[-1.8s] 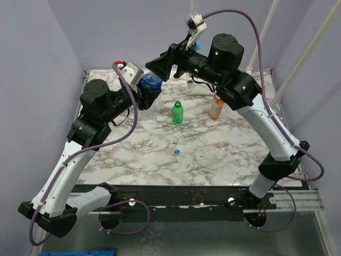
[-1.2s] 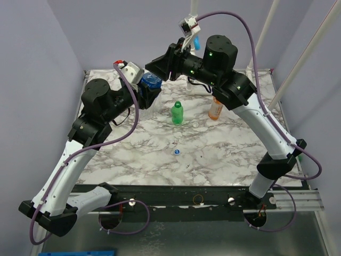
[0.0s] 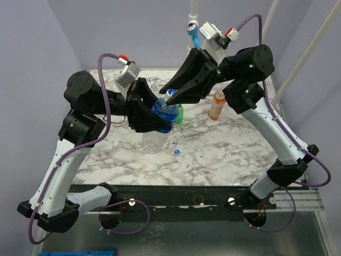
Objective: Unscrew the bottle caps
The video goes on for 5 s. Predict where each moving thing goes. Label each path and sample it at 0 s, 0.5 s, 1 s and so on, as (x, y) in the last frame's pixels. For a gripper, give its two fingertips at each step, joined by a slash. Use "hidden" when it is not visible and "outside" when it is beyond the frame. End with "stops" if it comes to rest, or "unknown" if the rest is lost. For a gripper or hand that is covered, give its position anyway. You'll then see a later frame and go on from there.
clear bottle with blue label: (161, 124) (157, 102) (151, 89) (149, 88) (148, 87) (153, 92) (158, 98) (160, 112) (159, 109) (152, 95) (153, 92)
white and blue bottle cap: (171, 94) (163, 76) hidden hidden (153, 61) (157, 65) (163, 70) (168, 86) (168, 94) (164, 79) (161, 69)
robot's left gripper: (173, 113)/(171, 123) (164, 88)/(169, 98) (151, 73)/(160, 81) (151, 75)/(160, 82) (150, 75)/(159, 82) (151, 75)/(160, 82) (163, 82)/(169, 91) (173, 110)/(172, 121) (166, 101)/(169, 113) (158, 83)/(165, 94) (157, 80)/(165, 89)
robot's right gripper: (166, 102)/(160, 94) (156, 69)/(163, 48) (144, 64)/(158, 55) (145, 57)/(154, 53) (143, 62)/(152, 58) (145, 63)/(150, 59) (144, 72)/(147, 65) (160, 112)/(152, 103) (177, 100)/(176, 66) (153, 85)/(163, 68) (156, 69)/(159, 64)

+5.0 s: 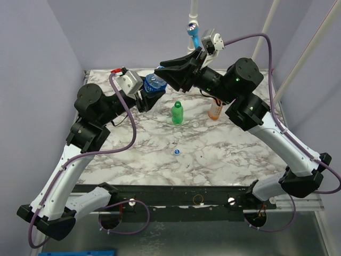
clear bottle with blue label: (153, 92) (154, 92) (156, 96) (160, 113) (159, 122) (156, 105) (153, 94) (151, 89) (153, 92) (160, 107) (160, 120)
white and blue bottle cap: (161, 69) (160, 69) (162, 72) (167, 88) (169, 100) (165, 90) (162, 76) (160, 65) (160, 66) (165, 80) (169, 94)
robot's left gripper: (157, 80)/(165, 89) (158, 80)/(165, 90) (161, 81)/(168, 90) (171, 97)/(172, 109) (172, 114)/(169, 126) (161, 92)/(167, 103) (157, 82)/(165, 92) (156, 77)/(164, 86) (157, 78)/(165, 86) (171, 103)/(171, 114) (172, 112)/(171, 123)
robot's right gripper: (156, 69)/(159, 64) (153, 68)/(157, 63) (154, 67)/(157, 63) (158, 90)/(157, 82) (168, 114)/(154, 88) (165, 83)/(172, 54) (153, 72)/(165, 56) (152, 66)/(161, 58) (151, 66)/(155, 62) (160, 94)/(158, 87) (171, 98)/(162, 75)

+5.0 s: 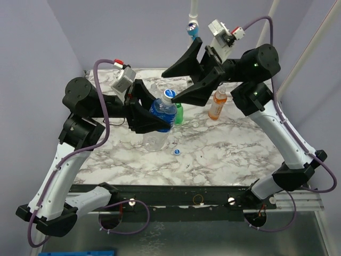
clear bottle with blue label: (160, 121) (156, 99) (152, 91) (153, 91) (152, 91) (158, 103) (163, 115) (160, 119) (156, 97) (154, 93) (157, 97)
white and blue bottle cap: (169, 94) (163, 75) (160, 66) hidden hidden hidden (173, 89) (169, 95) (166, 75) hidden hidden
robot's left gripper: (172, 112)/(171, 123) (160, 83)/(167, 93) (156, 78)/(164, 87) (156, 79)/(164, 88) (156, 79)/(164, 88) (156, 80)/(164, 88) (171, 95)/(174, 106) (173, 114)/(171, 125) (162, 87)/(169, 96) (158, 80)/(166, 90) (159, 82)/(166, 91)
robot's right gripper: (171, 99)/(162, 76) (149, 68)/(159, 46) (149, 69)/(160, 59) (153, 64)/(159, 59) (152, 64)/(160, 58) (150, 65)/(152, 62) (159, 83)/(159, 76) (176, 104)/(164, 80) (155, 75)/(165, 54) (155, 70)/(169, 60) (158, 67)/(160, 65)

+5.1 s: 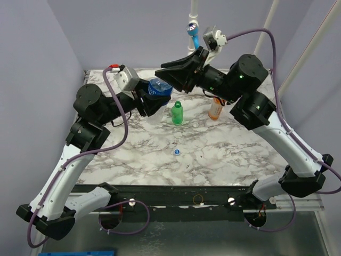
clear bottle with blue label: (158, 98) (159, 115) (157, 110) (152, 89) (153, 89) (160, 104) (161, 116) (156, 102) (154, 100) (153, 99) (155, 105)
white and blue bottle cap: hidden (172, 97) (167, 84) (160, 62) (161, 62) (166, 76) (169, 90) (159, 74) hidden hidden hidden
robot's left gripper: (165, 86)/(171, 96) (172, 116)/(170, 127) (167, 95)/(170, 106) (157, 76)/(164, 85) (157, 77)/(165, 86) (168, 93)/(172, 103) (171, 105)/(173, 115) (159, 90)/(166, 97) (155, 88)/(162, 94) (154, 89)/(162, 94) (157, 87)/(165, 94)
robot's right gripper: (157, 72)/(159, 68) (169, 107)/(165, 100) (167, 80)/(170, 53) (151, 66)/(163, 54) (154, 64)/(159, 60) (158, 83)/(158, 76) (162, 91)/(162, 68) (153, 56)/(171, 45) (147, 65)/(162, 57) (145, 72)/(155, 66) (149, 71)/(152, 67)

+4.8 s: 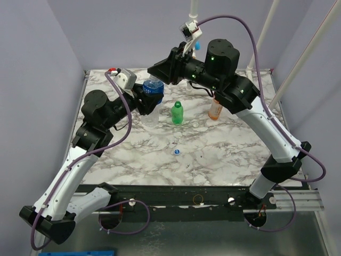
clear bottle with blue label: (152, 99) (160, 116) (163, 110) (160, 95) (159, 96) (163, 106) (165, 122) (156, 97) (156, 91) (163, 106) (164, 114)
white and blue bottle cap: hidden (170, 97) hidden hidden hidden hidden (174, 98) (164, 70) (163, 64) (170, 69) hidden
robot's left gripper: (154, 87)/(162, 93) (172, 105)/(173, 115) (174, 104)/(176, 114) (164, 84)/(170, 91) (163, 83)/(170, 90) (174, 100)/(176, 110) (175, 113)/(174, 123) (161, 81)/(168, 89) (159, 79)/(167, 87) (169, 91)/(174, 100) (175, 115)/(175, 126)
robot's right gripper: (149, 70)/(152, 67) (162, 93)/(161, 86) (158, 83)/(168, 61) (153, 66)/(168, 57) (156, 67)/(160, 64) (163, 86)/(164, 80) (167, 94)/(166, 68) (152, 65)/(169, 53) (157, 67)/(163, 63) (162, 74)/(166, 69) (169, 73)/(171, 66)

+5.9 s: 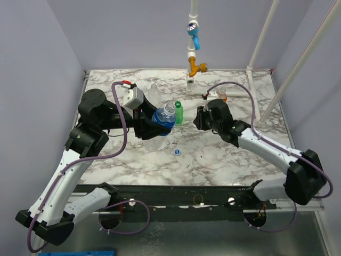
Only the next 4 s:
clear bottle with blue label: (161, 125) (162, 126) (162, 126) (162, 126) (163, 126) (163, 126) (165, 124) (180, 133) (195, 142)
robot's left gripper: (170, 118)/(171, 129) (170, 118)/(171, 128) (170, 118)/(171, 129) (170, 119)/(172, 129) (170, 119)/(172, 129) (171, 118)/(173, 128) (173, 116)/(175, 125) (161, 106)/(172, 122) (140, 106)/(156, 115)
robot's right gripper: (195, 121)/(200, 120) (192, 123)/(197, 122) (184, 138)/(193, 135) (180, 117)/(195, 111) (179, 107)/(186, 93) (171, 108)/(173, 94) (164, 107)/(166, 102) (180, 111)/(185, 107) (192, 128)/(197, 125)

